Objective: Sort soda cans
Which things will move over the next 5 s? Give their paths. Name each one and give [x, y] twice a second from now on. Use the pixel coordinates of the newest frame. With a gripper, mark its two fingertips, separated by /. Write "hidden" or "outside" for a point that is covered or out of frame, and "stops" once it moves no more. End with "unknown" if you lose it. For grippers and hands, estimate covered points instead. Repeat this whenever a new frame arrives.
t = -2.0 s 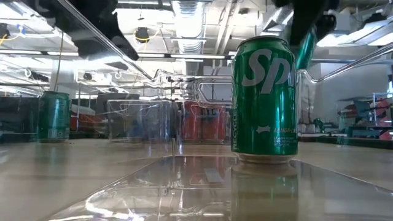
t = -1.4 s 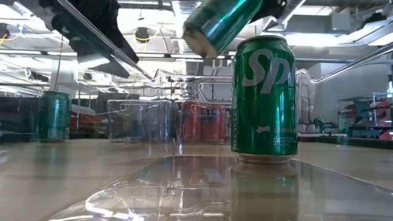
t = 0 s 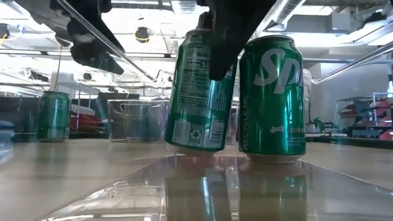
green Sprite can: [54, 117] [54, 117] [54, 117] [54, 117] [53, 117] [50, 117] [55, 111] [75, 79] [100, 32] hidden hidden
robot's left gripper: [123, 70]/[124, 52] [107, 57]/[103, 36] [76, 57]/[86, 47] [56, 68]/[72, 69] [62, 81]/[78, 83] [42, 105]/[57, 109] [45, 106]/[56, 109] [63, 74]/[70, 70] [91, 46]/[84, 25] outside outside
robot's right gripper: [219, 79]/[210, 84] [221, 76]/[210, 82] outside outside [246, 36]/[256, 46] [263, 48]/[271, 60] [272, 41]/[278, 58] [282, 43]/[288, 58] [280, 46]/[287, 59] [283, 48]/[290, 61] [288, 49]/[293, 62]

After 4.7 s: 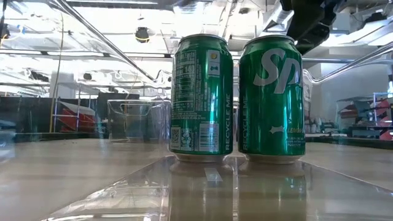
green Sprite can: hidden hidden [183, 35] [183, 52] [176, 64] [208, 82] [217, 86] stops
robot's left gripper: outside outside [190, 14]/outside [197, 16]/outside [186, 42]/[129, 21] [191, 47]/[140, 23] outside outside outside outside [66, 7]/outside
robot's right gripper: [283, 48]/[290, 61] [291, 48]/[295, 61] [292, 47]/[296, 60] [292, 47]/[296, 60] [290, 45]/[295, 60] [293, 41]/[296, 58] [290, 30]/[293, 49] [296, 17]/[296, 40] [299, 35]/[296, 52] outside/[293, 7] outside/[305, 24]

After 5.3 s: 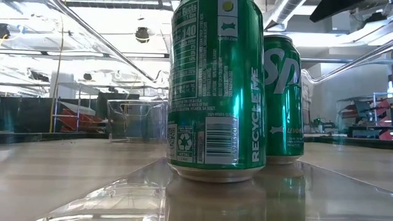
green Sprite can: [217, 86] [217, 86] [217, 86] [217, 86] [217, 86] [217, 86] [217, 86] [217, 86] [234, 84] [234, 85] [228, 87]
green Sprite can: hidden hidden hidden hidden hidden hidden [18, 1] [79, 3] [147, 6] [139, 15] [103, 29]
robot's left gripper: outside outside outside outside outside outside outside outside outside outside [89, 5]/outside
robot's right gripper: outside/[311, 21] outside/[319, 28] outside/[325, 29] outside/[325, 29] outside/[324, 29] outside/[327, 34] [362, 24]/[339, 48] [364, 20]/[342, 47] [364, 19]/[342, 47] [370, 16]/[346, 45] [364, 20]/[343, 48]

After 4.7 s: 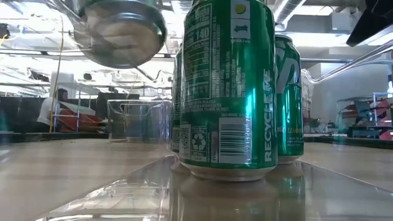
green Sprite can: [114, 22] [95, 33] [73, 76] [100, 108] [133, 112] [146, 113] [159, 115] [161, 115] [161, 115] [172, 115] hidden
robot's left gripper: [110, 1]/outside [109, 5]/outside [85, 60]/[62, 38] [105, 88]/[97, 86] [154, 94]/[153, 94] [170, 94]/[169, 93] [160, 77]/[157, 74] [134, 48]/[140, 44] [135, 96]/[140, 97] [164, 97]/[167, 95] [195, 115]/[198, 114]
robot's right gripper: [375, 14]/[348, 45] [354, 25]/[337, 50] [348, 26]/[333, 49] outside [260, 13]/[255, 28] [224, 14]/[222, 33] [215, 23]/[214, 44] [216, 25]/[214, 45] [235, 48]/[227, 63] [229, 51]/[222, 65] [223, 55]/[219, 69]

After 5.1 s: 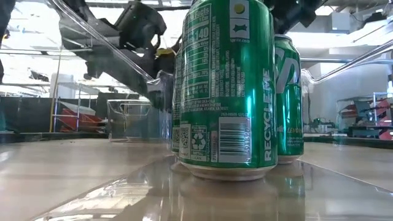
green Sprite can: hidden hidden hidden hidden [281, 49] [319, 86] [337, 108] [340, 111] [337, 111] [343, 64] [353, 20]
robot's left gripper: [201, 115]/[204, 113] [202, 106]/[204, 105] [197, 101]/[200, 99] [169, 60]/[172, 56] [162, 44]/[165, 39] [160, 33]/[163, 26] [164, 32]/[167, 25] [166, 29]/[169, 21] [166, 29]/[169, 21] [166, 29]/[169, 21] [165, 27]/[166, 18]
robot's right gripper: [219, 59]/[217, 73] [216, 94]/[218, 102] [211, 95]/[213, 101] [222, 78]/[224, 82] [263, 19]/[260, 31] [303, 15]/[291, 32] [325, 68]/[313, 80] [340, 65]/[317, 83] [340, 82]/[320, 96] [336, 59]/[317, 74] outside

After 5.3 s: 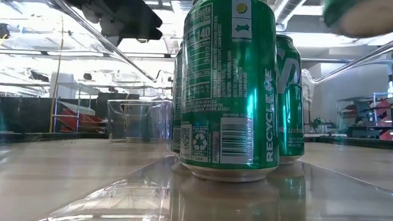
green Sprite can: [230, 87] [211, 86] [197, 86] [198, 86] [198, 86] [198, 86] [203, 91] [221, 100] [250, 105] [285, 110] [290, 110]
green Sprite can: [362, 5] [327, 47] [299, 81] [297, 85] [297, 85] [297, 85] [294, 88] [294, 95] [313, 102] [340, 109] [343, 110]
clear plastic bin: [221, 129] [221, 129] [221, 129] [221, 129] [221, 129] [221, 129] [224, 123] [241, 111] [280, 107] [329, 108] [336, 109]
robot's left gripper: [160, 34]/[160, 24] [146, 35]/[145, 23] [145, 35]/[144, 22] [117, 32]/[112, 17] [86, 90]/[77, 79] [123, 124]/[116, 117] [155, 121]/[152, 115] [183, 120]/[185, 115] [209, 134]/[214, 129] [241, 134]/[247, 130] [229, 133]/[233, 131]
robot's right gripper: outside outside/[281, 3] [326, 3]/[259, 50] outside/[293, 2] outside/[373, 59] [382, 121]/[376, 124] [347, 143]/[346, 144] [328, 157]/[328, 157] [349, 147]/[349, 147] [358, 135]/[358, 135] outside

